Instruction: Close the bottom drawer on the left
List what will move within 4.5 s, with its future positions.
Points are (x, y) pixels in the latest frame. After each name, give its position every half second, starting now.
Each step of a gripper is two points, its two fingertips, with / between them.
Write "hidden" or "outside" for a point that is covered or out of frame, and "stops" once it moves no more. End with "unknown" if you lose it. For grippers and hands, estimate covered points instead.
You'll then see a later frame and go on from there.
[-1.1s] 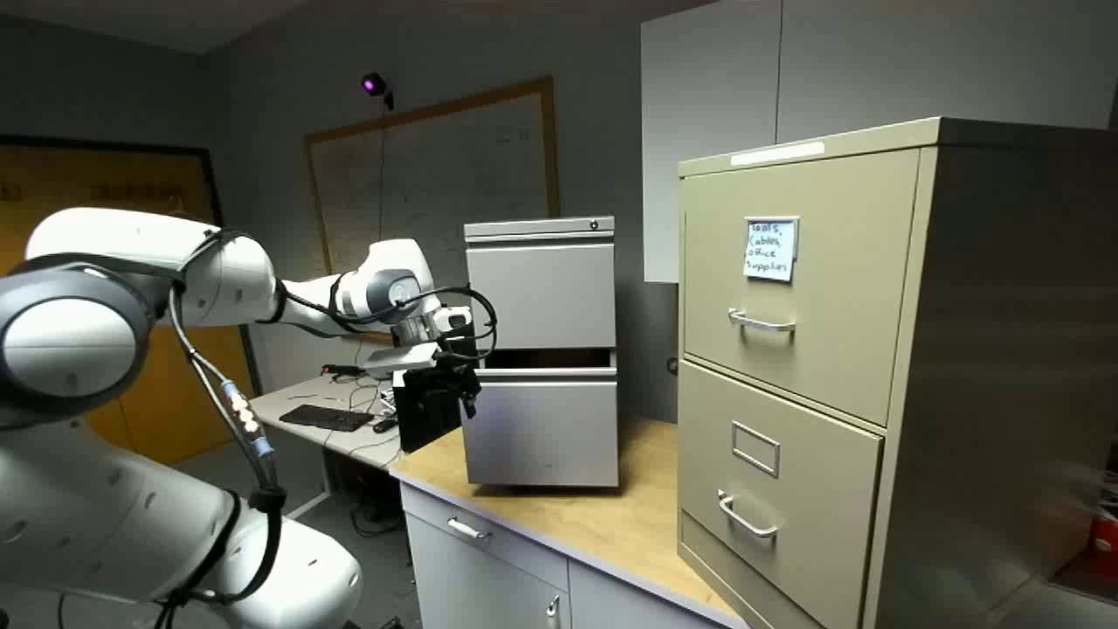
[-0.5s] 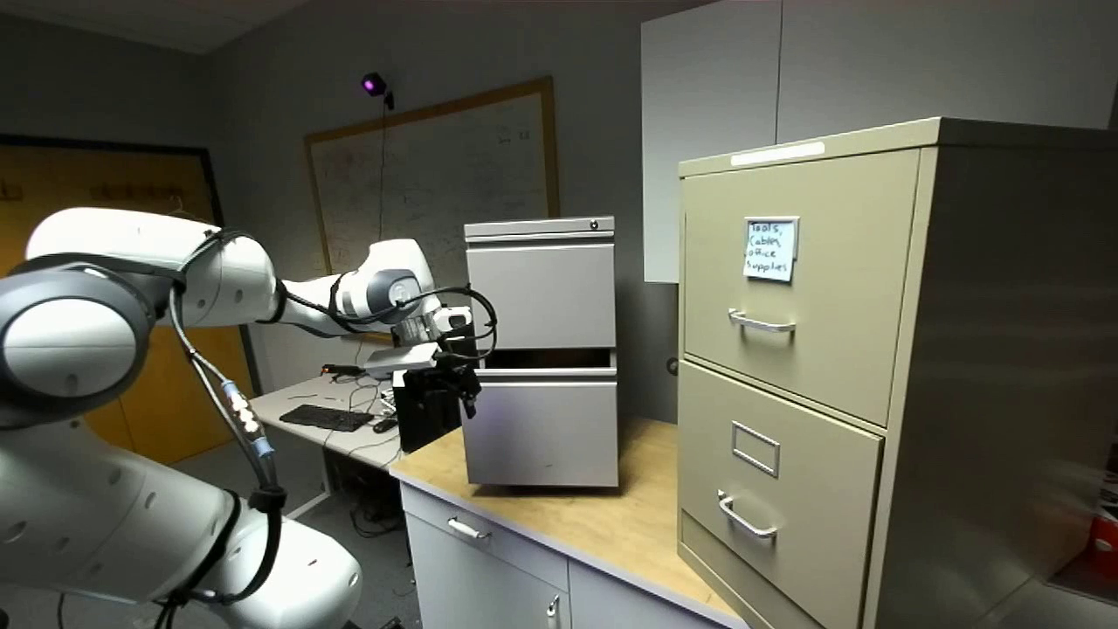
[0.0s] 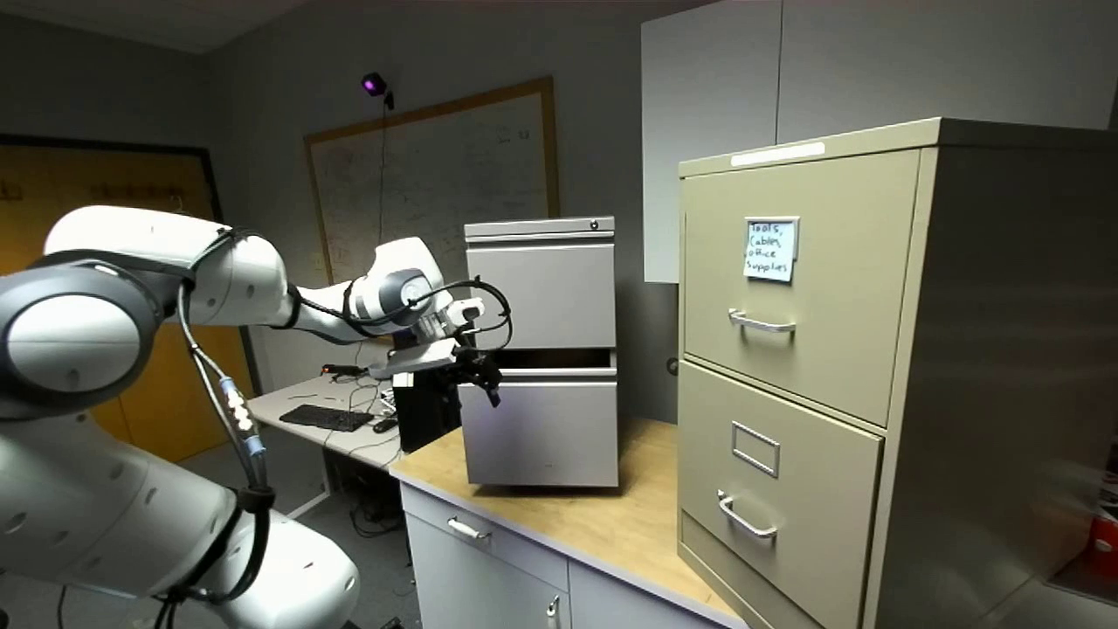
gripper: (496, 404)/(460, 409) (540, 403)/(518, 405) (560, 391)/(558, 391) (569, 374)/(566, 373) (578, 399)/(576, 398) (592, 382)/(590, 380) (593, 384)/(591, 382) (594, 380)/(592, 378) (593, 374)/(591, 372) (588, 367)/(586, 366)

